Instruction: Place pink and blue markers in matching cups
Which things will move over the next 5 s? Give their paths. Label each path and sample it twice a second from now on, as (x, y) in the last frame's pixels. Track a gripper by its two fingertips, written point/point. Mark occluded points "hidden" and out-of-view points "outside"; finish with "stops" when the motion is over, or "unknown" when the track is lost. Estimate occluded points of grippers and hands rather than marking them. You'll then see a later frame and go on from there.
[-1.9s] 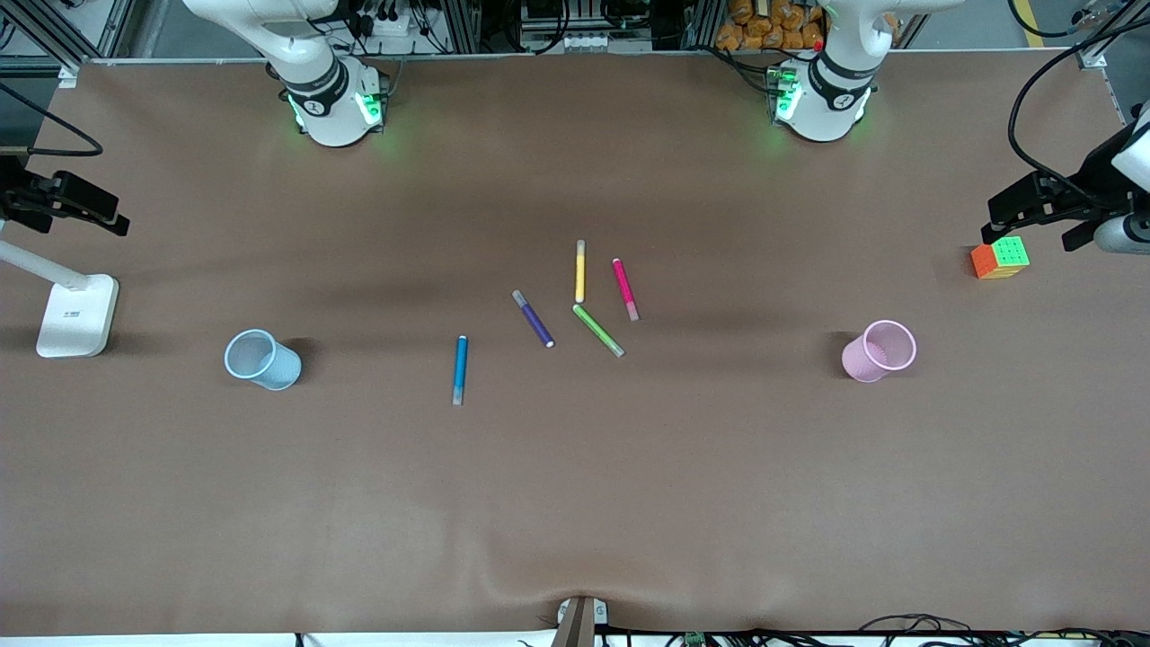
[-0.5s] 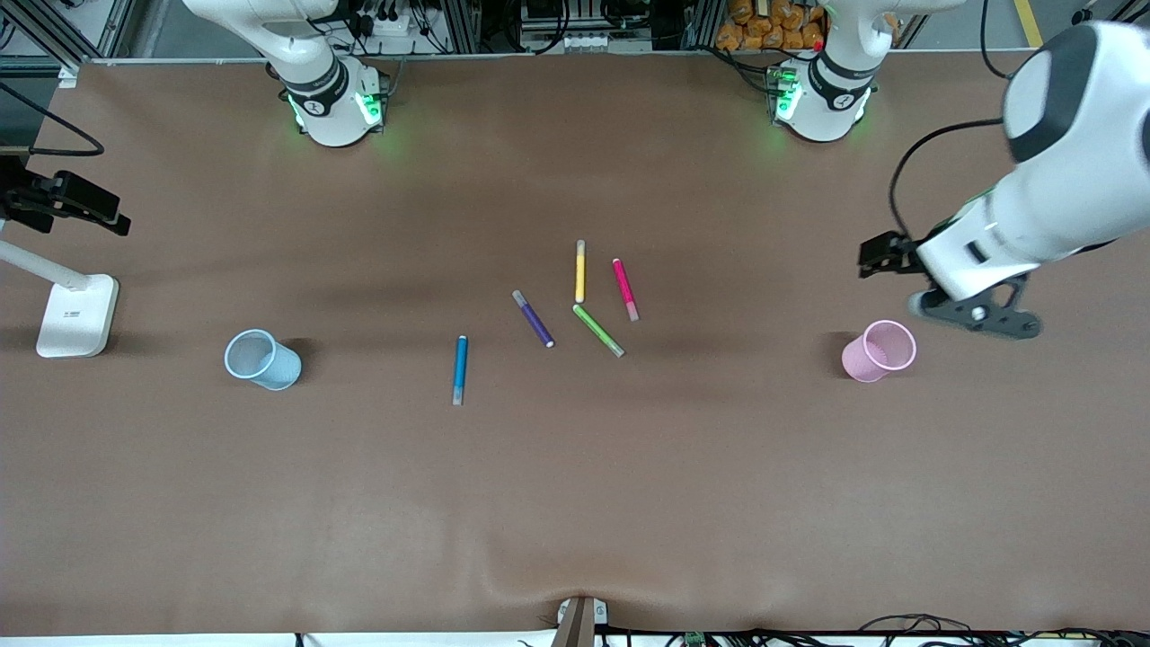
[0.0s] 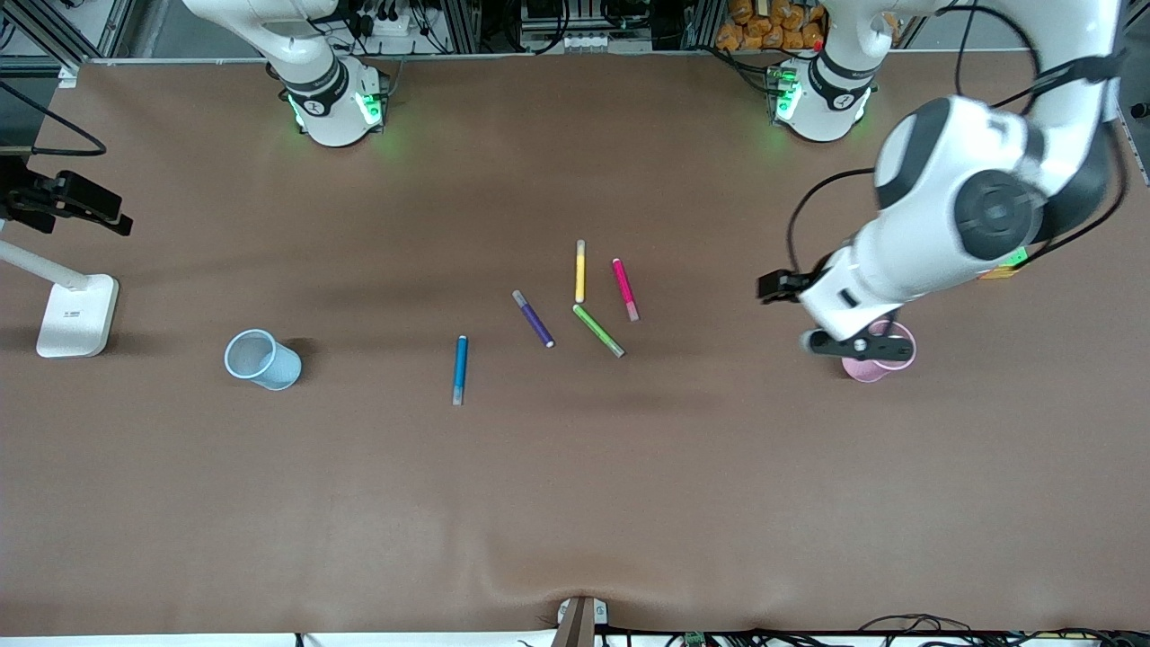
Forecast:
pink marker: (625, 289) (625, 289) (625, 289) (625, 289) (625, 289) (625, 289) (625, 289) (630, 291) (660, 305) (720, 322) (802, 339)
robot's left gripper: (770, 301)/(830, 306) (701, 321)/(756, 317) (650, 324)/(699, 310) (624, 308)/(668, 294) (627, 307)/(657, 297) (626, 307)/(647, 301) (630, 306)/(643, 302) (631, 308)/(640, 305) (656, 323)/(663, 320) (733, 345)/(741, 342) (819, 369)/(829, 367)
robot's right gripper: (56, 226)/(127, 228) (58, 227)/(130, 228) (58, 227)/(130, 228) (59, 227)/(131, 229) (73, 231)/(145, 231) (112, 252)/(183, 248) (173, 283)/(240, 275) (236, 308)/(300, 298) (279, 322)/(341, 316) (310, 340)/(369, 336) (354, 357)/(410, 357)

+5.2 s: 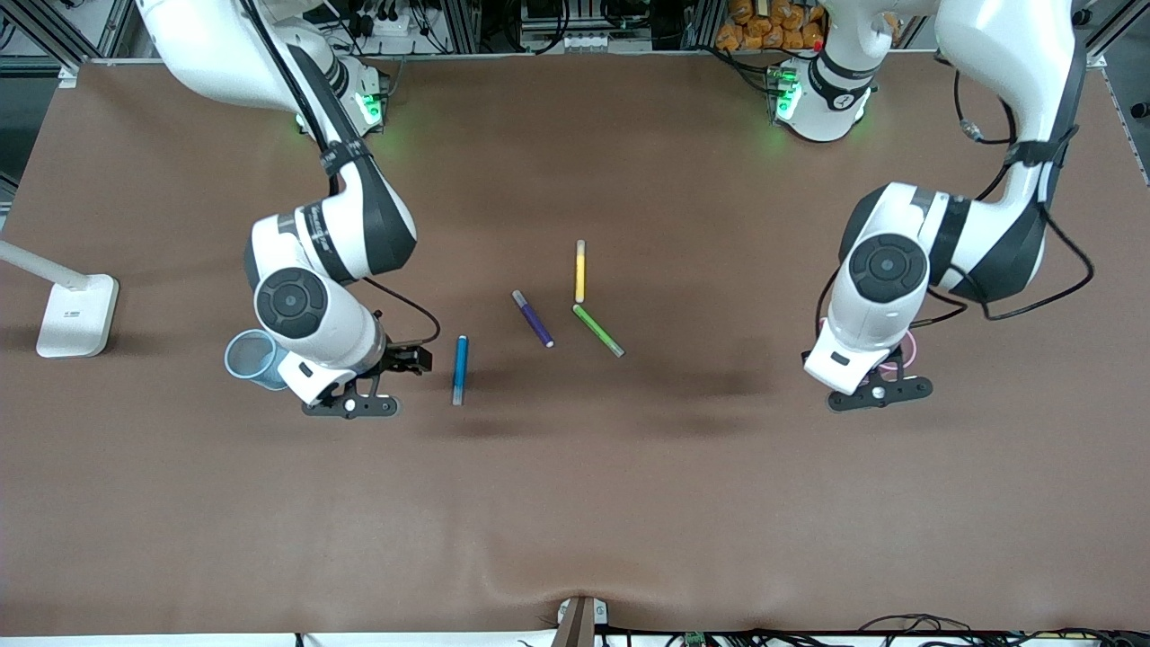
pink marker: (841, 347) (906, 367) (894, 363) (887, 360) stops
blue marker: (460, 368) (460, 368) (460, 368) (460, 368) (460, 368) (460, 368) (442, 377) (385, 403) (292, 404) (270, 393) (249, 381)
robot's left gripper: (843, 374)/(853, 372) (908, 385)/(920, 384) (900, 381)/(912, 381) (892, 374)/(903, 374) (896, 373)/(907, 374) (895, 375)/(914, 375) (886, 384)/(946, 386) (892, 402)/(956, 404) (896, 415)/(962, 418) (903, 421)/(970, 421) (883, 391)/(947, 386)
robot's right gripper: (362, 370)/(417, 370) (377, 386)/(430, 386) (406, 390)/(455, 391) (429, 386)/(476, 386) (433, 388)/(480, 388) (444, 386)/(479, 385) (449, 396)/(458, 395) (382, 428)/(392, 425) (293, 428)/(302, 422) (252, 407)/(261, 400) (239, 388)/(246, 380)

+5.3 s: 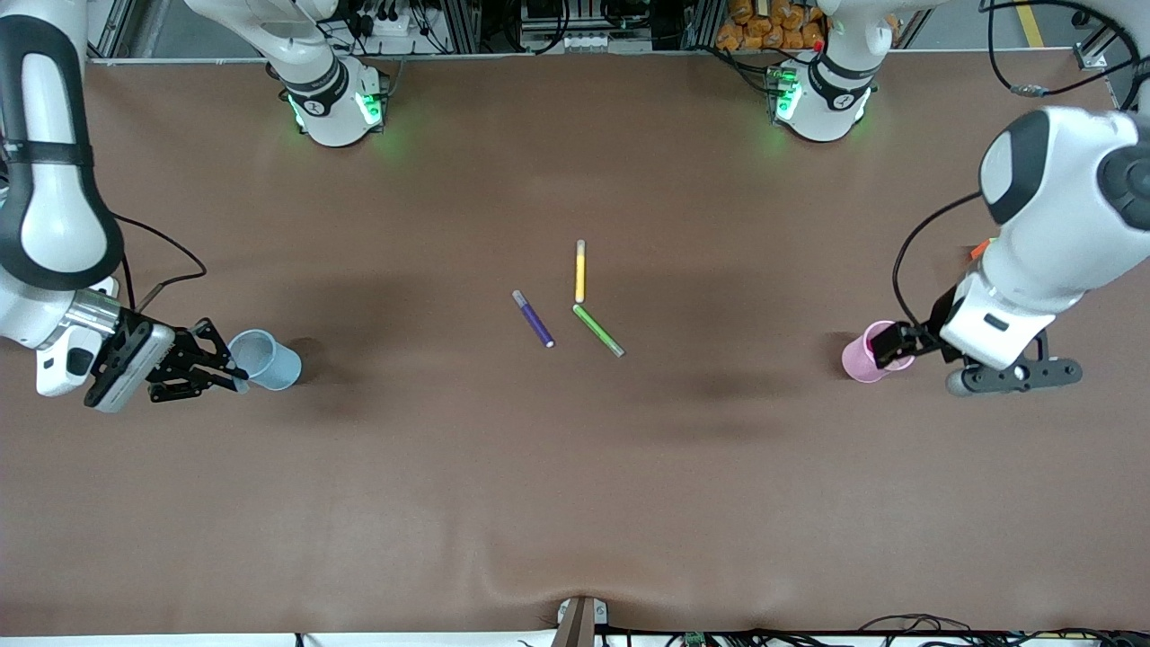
blue marker: (235, 374) (236, 368) (243, 363) (249, 358) (256, 363) stops
robot's left gripper: (883, 365)/(946, 358) (881, 301)/(946, 294) (948, 253)/(1018, 247) (975, 196)/(1049, 192) (1000, 177)/(1075, 174) (988, 204)/(1066, 199) (988, 206)/(1065, 200) (1013, 209)/(1089, 200) stops
robot's right gripper: (239, 385)/(245, 377) (229, 373)/(234, 364) (244, 357)/(248, 348) (256, 357)/(259, 348) (242, 375)/(255, 345) (224, 388)/(246, 337) (210, 378)/(234, 329) (197, 354)/(231, 312) (186, 311)/(231, 288) (100, 288)/(162, 287) (48, 256)/(115, 264)

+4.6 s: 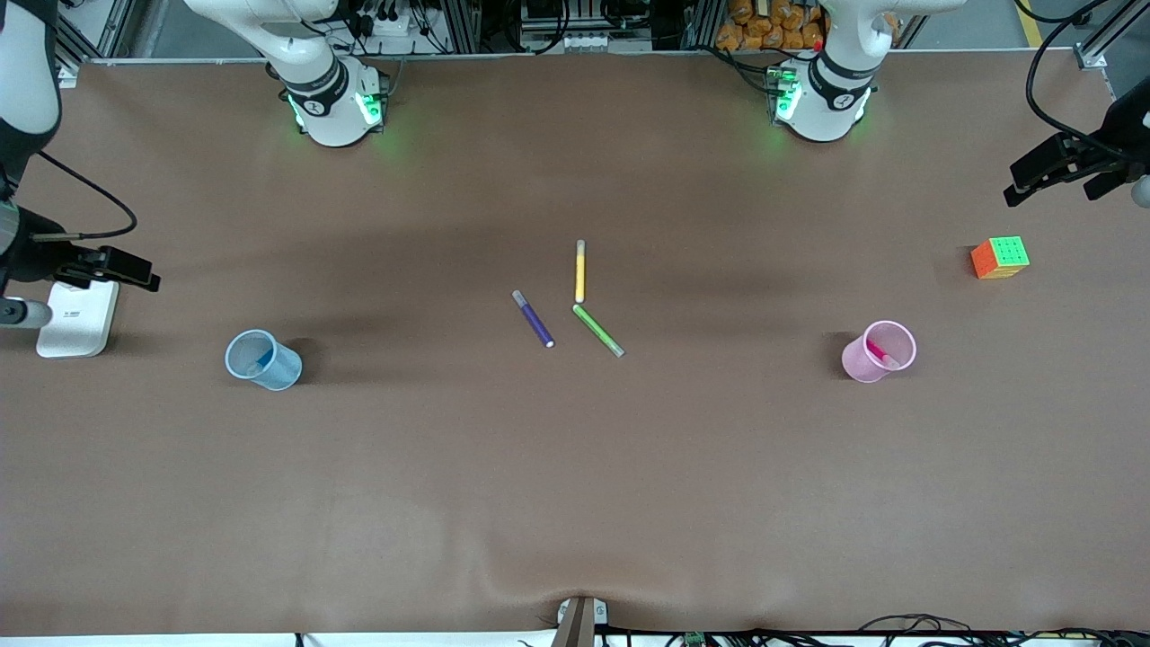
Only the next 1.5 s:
robot's left gripper: (1012, 204)/(1087, 196) (1007, 204)/(1083, 196) (1002, 231)/(1077, 223) (1003, 247)/(1078, 239)
robot's right gripper: (91, 283)/(154, 285) (43, 249)/(110, 258) (41, 231)/(108, 241) (62, 209)/(134, 212)

